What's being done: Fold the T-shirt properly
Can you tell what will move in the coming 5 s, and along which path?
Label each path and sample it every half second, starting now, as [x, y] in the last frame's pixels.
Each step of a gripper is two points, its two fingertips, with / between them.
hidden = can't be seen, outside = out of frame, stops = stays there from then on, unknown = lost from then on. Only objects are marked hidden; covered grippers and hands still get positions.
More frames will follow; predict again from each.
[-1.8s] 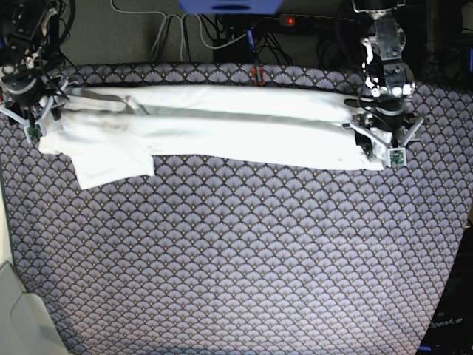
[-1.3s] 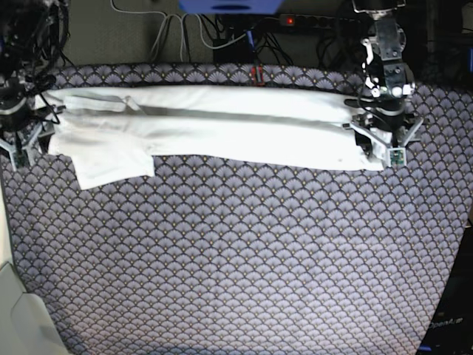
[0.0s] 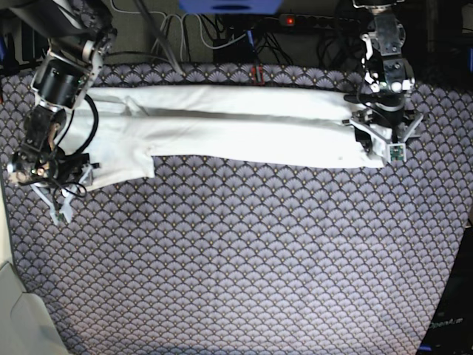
white T-shirt: [206, 129] [205, 129] [209, 127] [212, 124] [213, 124] [213, 124] [213, 124] [213, 123] [203, 122] [176, 125] [169, 125]
robot's left gripper: [389, 147]/[363, 148] [389, 147]/[363, 147] [389, 146]/[363, 147] [389, 147]/[363, 147] [390, 145]/[364, 145] [390, 141]/[364, 141] [388, 137]/[363, 140] [376, 136]/[366, 137] [340, 126]/[337, 126] [259, 157]/[254, 156] [199, 154]/[195, 153]
robot's right gripper: [91, 177]/[69, 181] [84, 177]/[83, 178] [58, 171]/[57, 172] [59, 134]/[58, 134] [66, 117]/[65, 118] [67, 121]/[66, 121] stops

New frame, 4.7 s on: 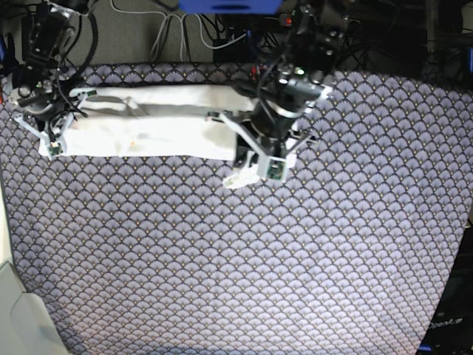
white T-shirt: [173, 126] [167, 125] [164, 125] stops
robot's left gripper: [236, 163]/[232, 161] [193, 150]/[189, 149] [177, 153]/[173, 152] [180, 151]/[162, 144] [233, 158]/[214, 151] [269, 139]/[251, 134] [270, 140]/[252, 135] [271, 138]/[253, 133] [272, 134]/[254, 129] stops
robot's right gripper: [66, 123]/[65, 123] [67, 122]/[66, 123] [67, 121]/[66, 121] [71, 117]/[60, 121] [67, 123]/[47, 130] [51, 131]/[25, 135] [65, 130]/[41, 133] [65, 133]/[41, 135] [77, 123]/[56, 122] [77, 124]/[59, 122] [70, 122]/[66, 122]

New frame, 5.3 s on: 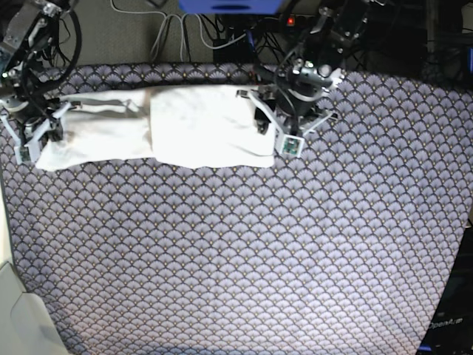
white T-shirt: [162, 127] [187, 126] [207, 127] [213, 128] [218, 128] [222, 128] [223, 127] [223, 127] [224, 127] stops
robot's left gripper: [275, 134]/[257, 130] [272, 145]/[253, 140] [317, 138]/[298, 135] [349, 134]/[330, 133] [370, 131]/[351, 131] [371, 131]/[353, 131] [371, 125]/[352, 125] [395, 122]/[377, 124] [398, 118]/[380, 119] [397, 112]/[379, 113] [391, 121]/[373, 123]
robot's right gripper: [61, 136]/[57, 136] [108, 135]/[103, 137] [163, 137]/[158, 139] [233, 130]/[229, 134] [251, 133]/[247, 136] [261, 131]/[251, 141] [282, 127]/[268, 147] [258, 127]/[252, 135] [263, 129]/[260, 133] [283, 128]/[281, 132] [266, 150]/[262, 155]

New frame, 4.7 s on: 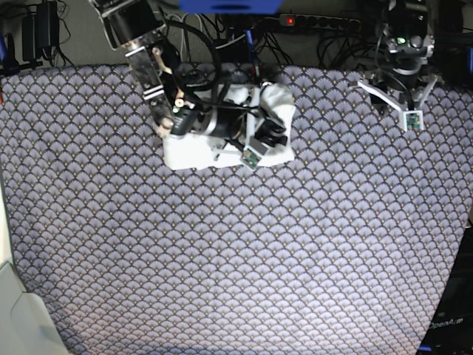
robot's left gripper: [396, 112]/[379, 114] [374, 122]/[360, 124] [314, 148]/[314, 148] [290, 143]/[289, 143] [292, 140]/[291, 140] [290, 139]/[290, 139] [294, 139]/[294, 139] [343, 131]/[343, 131] [368, 116]/[367, 116] [333, 92]/[333, 92] [261, 83]/[260, 83]
robot's right gripper: [282, 129]/[278, 133] [234, 156]/[231, 161] [181, 154]/[177, 158] [186, 144]/[182, 148] [181, 130]/[177, 134] [173, 127]/[170, 131] [192, 145]/[188, 149] [242, 152]/[238, 157] [257, 148]/[254, 152] [262, 154]/[258, 159] [223, 151]/[219, 155]

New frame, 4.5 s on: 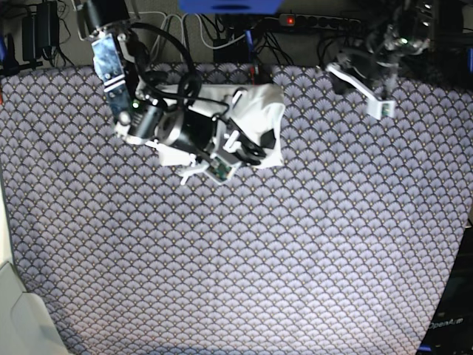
white T-shirt: [221, 125] [219, 129] [218, 133] [218, 138] [223, 147] [229, 156] [220, 162] [218, 164] [217, 167] stops
robot's left gripper: [333, 92]/[333, 92] [261, 83]/[260, 83] [257, 93]/[257, 93] [255, 125]/[255, 125] [282, 173]/[282, 173] [291, 156]/[291, 156] [261, 189]/[260, 189] [258, 202]/[258, 202] [252, 207]/[251, 207] [247, 224]/[247, 224] [298, 167]/[298, 167]
robot's right gripper: [262, 154]/[258, 159] [223, 151]/[219, 155] [211, 143]/[208, 147] [208, 139]/[204, 143] [151, 164]/[147, 168] [157, 151]/[153, 154] [173, 123]/[169, 127] [176, 108]/[172, 112] [175, 87]/[171, 91] [149, 72]/[145, 75] [129, 63]/[125, 65]

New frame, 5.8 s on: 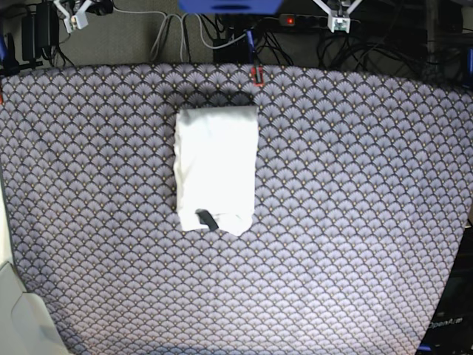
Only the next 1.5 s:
robot's left gripper: [316, 6]/[315, 6] outside outside [319, 5]/[319, 5]
robot's right gripper: [112, 11]/[109, 12] [127, 6]/[123, 6] [120, 9]/[116, 10] [134, 8]/[130, 9]

